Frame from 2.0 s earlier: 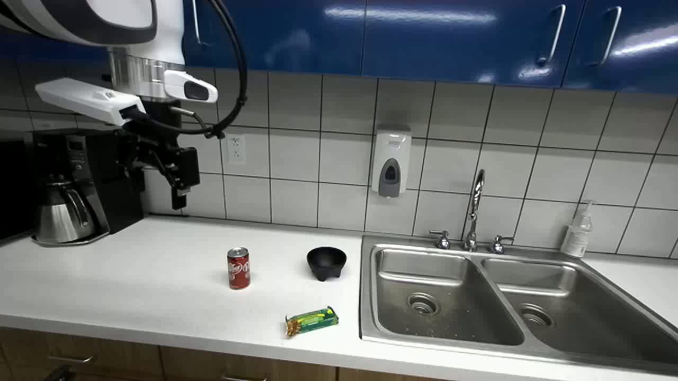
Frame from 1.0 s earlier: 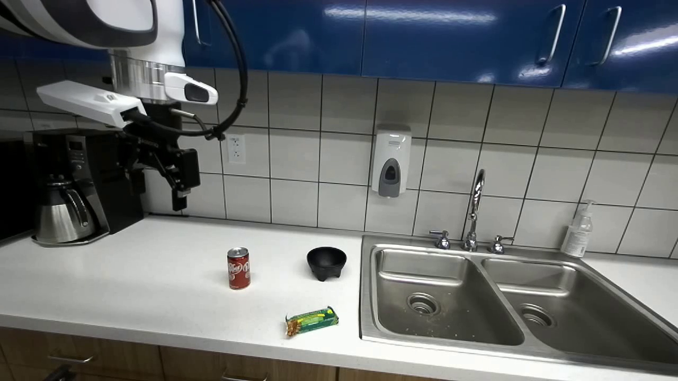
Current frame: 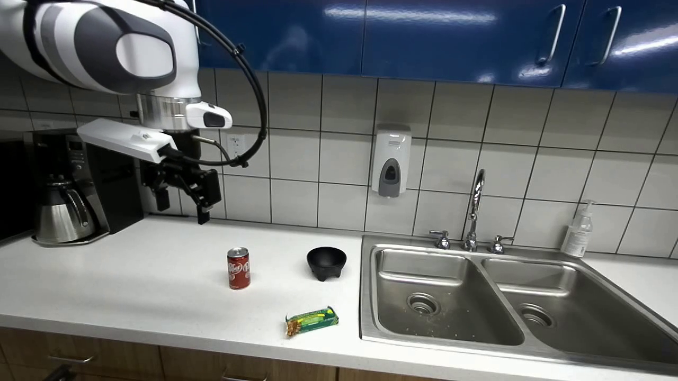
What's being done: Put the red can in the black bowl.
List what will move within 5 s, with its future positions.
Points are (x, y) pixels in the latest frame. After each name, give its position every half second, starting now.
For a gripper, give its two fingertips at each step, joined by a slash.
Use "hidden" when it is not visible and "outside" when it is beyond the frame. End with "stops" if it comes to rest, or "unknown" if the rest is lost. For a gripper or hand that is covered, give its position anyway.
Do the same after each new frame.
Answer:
gripper: (204, 220)/(165, 210) (211, 234)/(172, 224) (219, 242)/(181, 234) (224, 247)/(188, 241) (227, 251)/(192, 246) (232, 255)/(199, 250) (237, 259)/(204, 254) (240, 264)/(209, 259) (245, 266)/(215, 260) (249, 267)/(221, 261) (251, 267)/(223, 261)

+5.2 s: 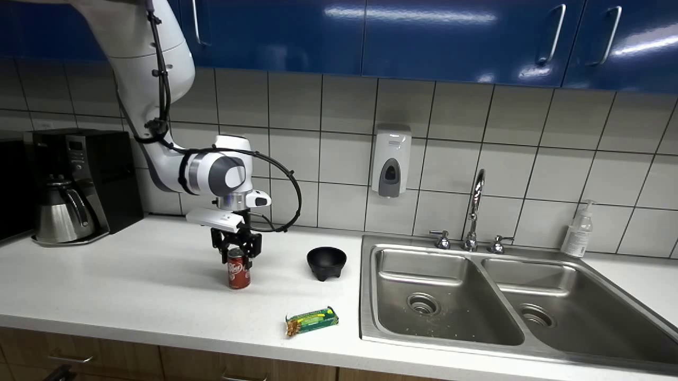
red soda can: (238, 269) (240, 266) (241, 262) (243, 259) (248, 249) (256, 242) (268, 236) (283, 231) (298, 234) (311, 236) (317, 242)
gripper: (249, 267)/(225, 263) (247, 268)/(228, 264) (246, 267)/(228, 263) (251, 258)/(233, 255) (255, 248)/(238, 244) (263, 241)/(246, 237) (274, 236)/(258, 231) (289, 231)/(274, 226) (304, 235)/(290, 229) (316, 236)/(304, 229) (320, 243)/(310, 236)

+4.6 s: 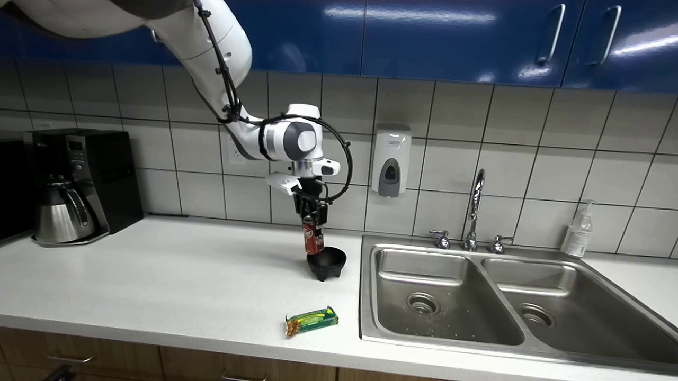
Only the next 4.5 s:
red soda can: (314, 236) (318, 243) (323, 250) (325, 255) stops
gripper: (318, 236)/(306, 230) (321, 245)/(310, 239) (327, 252)/(317, 246) (329, 258)/(320, 252) (332, 256)/(318, 247) (332, 254)/(317, 245) (328, 251)/(314, 242) (325, 248)/(311, 239) (316, 245)/(301, 235) (300, 246)/(281, 235)

